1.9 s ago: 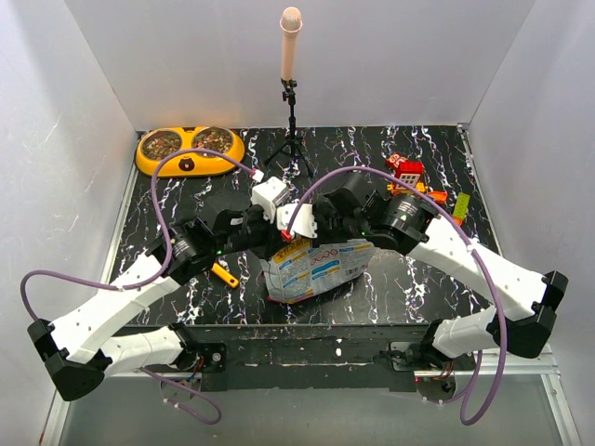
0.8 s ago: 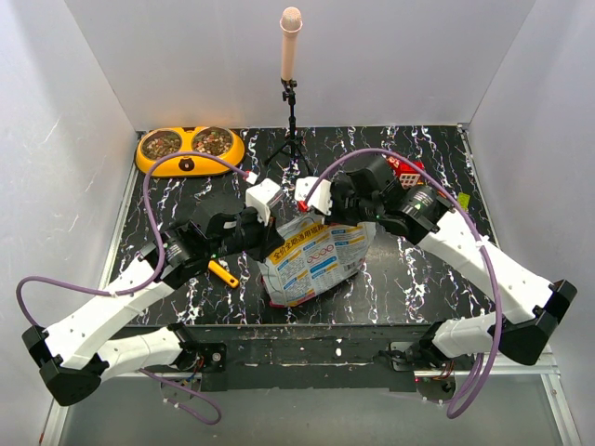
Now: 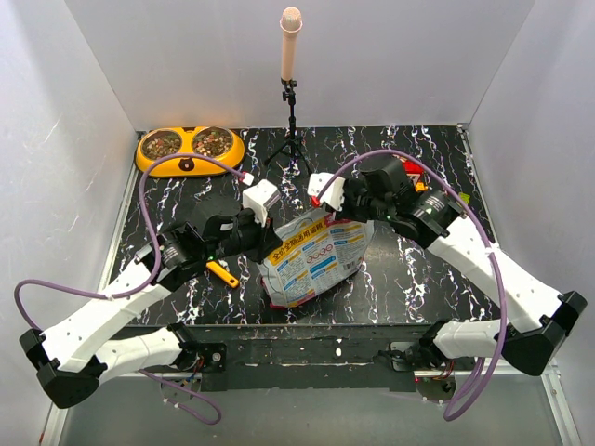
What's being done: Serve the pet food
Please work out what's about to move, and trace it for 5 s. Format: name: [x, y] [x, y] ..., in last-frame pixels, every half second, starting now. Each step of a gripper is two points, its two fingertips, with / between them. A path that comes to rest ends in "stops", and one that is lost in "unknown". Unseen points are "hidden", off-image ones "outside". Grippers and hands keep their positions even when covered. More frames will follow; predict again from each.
robot's left gripper: [281, 241]/[283, 242] [273, 234]/[285, 244] [289, 238]/[290, 239] [280, 235]/[287, 241] [284, 240]/[285, 242] [286, 240]/[287, 241] [300, 227]/[307, 233] [305, 231]/[306, 232] [298, 229]/[310, 237] [305, 233]/[306, 234] [303, 231]/[304, 232]
robot's right gripper: [339, 202]/[339, 198] [335, 209]/[341, 187] [304, 233]/[304, 207] [300, 224]/[300, 224] [310, 227]/[309, 215] [316, 218]/[316, 208] [318, 220]/[318, 220] [312, 234]/[311, 211] [314, 225]/[314, 225] [319, 225]/[319, 220] [326, 211]/[326, 208]

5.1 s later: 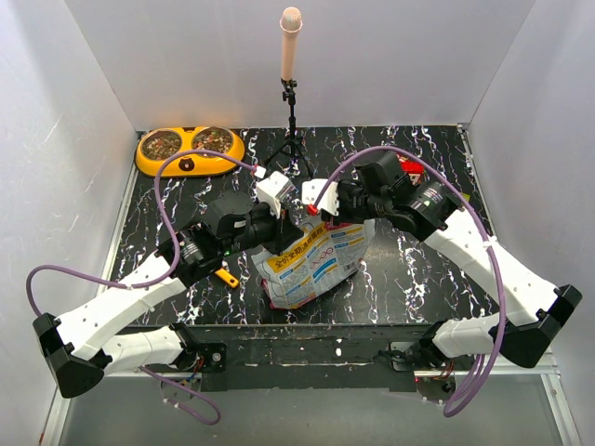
robot's left gripper: [303, 232]/[304, 233] [298, 230]/[307, 237] [298, 230]/[308, 237] [287, 242]/[290, 245] [285, 241]/[287, 242] [282, 239]/[283, 240] [284, 235]/[292, 240] [296, 234]/[298, 234] [299, 240]/[301, 241] [300, 244]/[301, 245] [300, 246]/[301, 247]
robot's right gripper: [329, 210]/[329, 202] [335, 214]/[338, 188] [326, 225]/[329, 193] [301, 237]/[297, 206] [295, 231]/[294, 222] [289, 224]/[289, 224] [293, 222]/[293, 222] [315, 231]/[332, 203] [324, 218]/[355, 232] [300, 225]/[313, 245] [299, 212]/[314, 235]

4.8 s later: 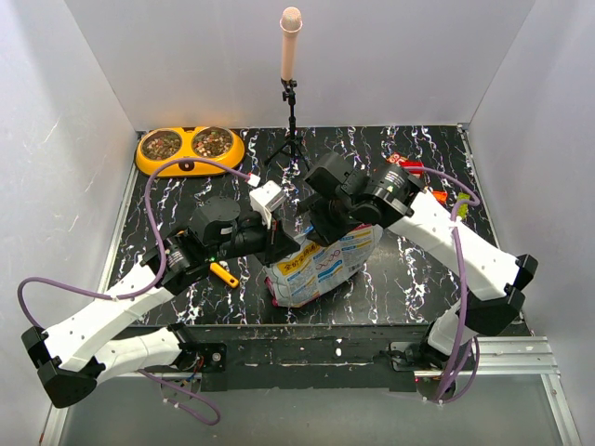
robot's left gripper: [300, 245]/[301, 247] [300, 247]/[301, 248] [301, 250]/[302, 251] [300, 251]/[301, 252] [301, 253]/[302, 254] [301, 253]/[302, 254] [298, 253]/[299, 255] [297, 251]/[304, 262] [298, 242]/[309, 260] [282, 178]/[305, 198] [230, 123]/[267, 140]
robot's right gripper: [300, 216]/[311, 235] [307, 215]/[307, 215] [305, 211]/[317, 225] [318, 217]/[331, 232] [321, 221]/[333, 234] [329, 229]/[329, 229] [331, 222]/[335, 227] [329, 213]/[348, 230] [343, 205]/[373, 222] [376, 193]/[407, 205] [420, 171]/[449, 185]

